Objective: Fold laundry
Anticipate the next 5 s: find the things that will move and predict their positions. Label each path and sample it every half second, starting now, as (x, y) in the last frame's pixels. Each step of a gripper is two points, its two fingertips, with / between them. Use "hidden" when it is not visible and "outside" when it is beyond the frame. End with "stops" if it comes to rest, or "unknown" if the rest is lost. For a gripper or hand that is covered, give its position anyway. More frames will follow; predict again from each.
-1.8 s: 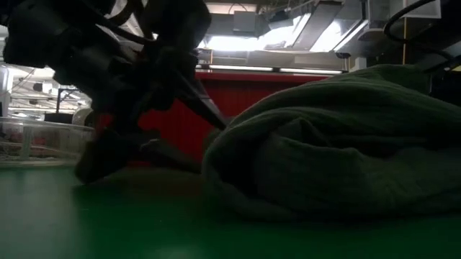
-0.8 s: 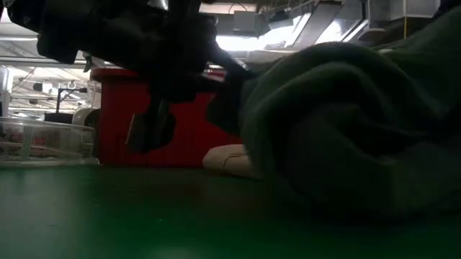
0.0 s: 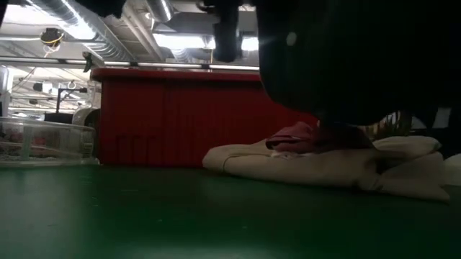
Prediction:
green buttoned shirt: (360, 50) (360, 30) (357, 28) (344, 62) (335, 89) (334, 104) (331, 115) (330, 124) (330, 125) (330, 125) (331, 140)
left gripper: outside outside outside (320, 25)/(316, 31) (297, 60)/(292, 66) (290, 71)/(278, 82) (273, 89)/(253, 108) (246, 113)/(227, 136) (275, 51)/(262, 74) (293, 39)/(284, 62) (276, 122)/(261, 133)
right gripper: outside outside outside outside (361, 41)/(366, 45) (364, 53)/(381, 67) (376, 68)/(394, 78) (375, 71)/(400, 78) (355, 55)/(379, 55) (345, 63)/(364, 62) (352, 108)/(372, 111)

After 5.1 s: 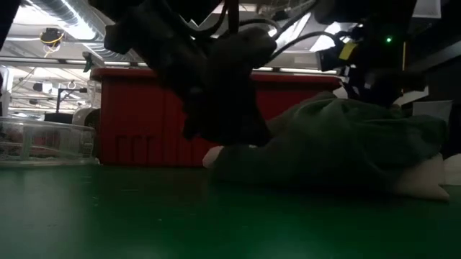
left gripper: (271, 142)/(254, 149) (290, 70)/(279, 89) (283, 89)/(271, 103) (273, 129)/(257, 138) (295, 71)/(284, 90) (325, 49)/(310, 71) (334, 151)/(313, 170) (341, 155)/(317, 169) outside outside outside
right gripper: (353, 119)/(375, 122) (340, 75)/(353, 66) (316, 95)/(331, 95) (329, 113)/(346, 115) (341, 86)/(353, 85) (374, 82)/(388, 89) (400, 147)/(418, 157) (395, 126)/(414, 128) (377, 84)/(397, 77) (363, 70)/(380, 63) (352, 60)/(366, 53)

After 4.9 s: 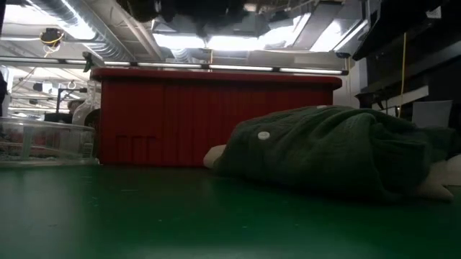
left gripper: outside outside (193, 90)/(179, 94) (193, 91)/(179, 94) (193, 91)/(179, 94) (193, 91)/(179, 95) (191, 94)/(177, 97) (191, 108)/(175, 110) (199, 122)/(181, 125) (202, 122)/(184, 124) (203, 125)/(187, 128)
right gripper: (353, 59)/(367, 52) (348, 62)/(361, 56) (344, 64)/(354, 60) stops

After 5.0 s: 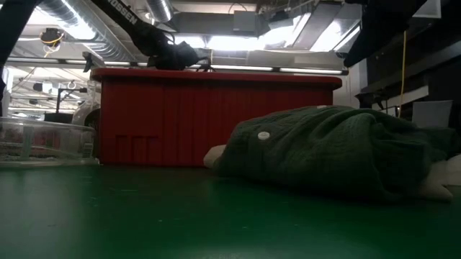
dark blue jeans: hidden hidden hidden (232, 91) (254, 58) (255, 52) (258, 47) (264, 41) (265, 39) (263, 40) (260, 41)
left gripper: (203, 125)/(187, 128) (201, 130)/(193, 132) (206, 96)/(201, 97) (212, 59)/(207, 61) outside outside outside outside outside outside outside
right gripper: (344, 66)/(354, 62) (344, 66)/(354, 62) (341, 63)/(352, 59) (337, 59)/(349, 55) outside outside outside outside outside outside (270, 18)/(285, 29)

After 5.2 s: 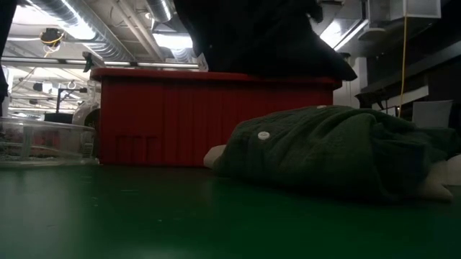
dark blue jeans: (259, 42) (255, 42) (251, 43) (250, 41) (249, 38) (243, 38) (234, 40) (229, 40) (227, 41) (225, 47) (195, 66)
right gripper: (270, 18)/(285, 29) (249, 31)/(261, 41) (227, 43)/(238, 54) outside outside outside outside outside outside outside outside

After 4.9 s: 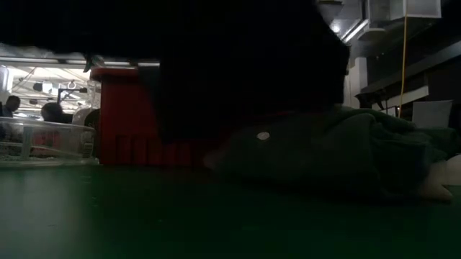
dark blue jeans: (205, 59) (155, 94) (194, 88) (205, 95) (205, 94) (205, 94) (208, 93) (212, 92) (212, 92) (212, 93) (210, 95)
right gripper: outside outside outside (323, 16)/(330, 19) (314, 14)/(321, 17) (304, 12)/(312, 15) outside outside outside outside outside

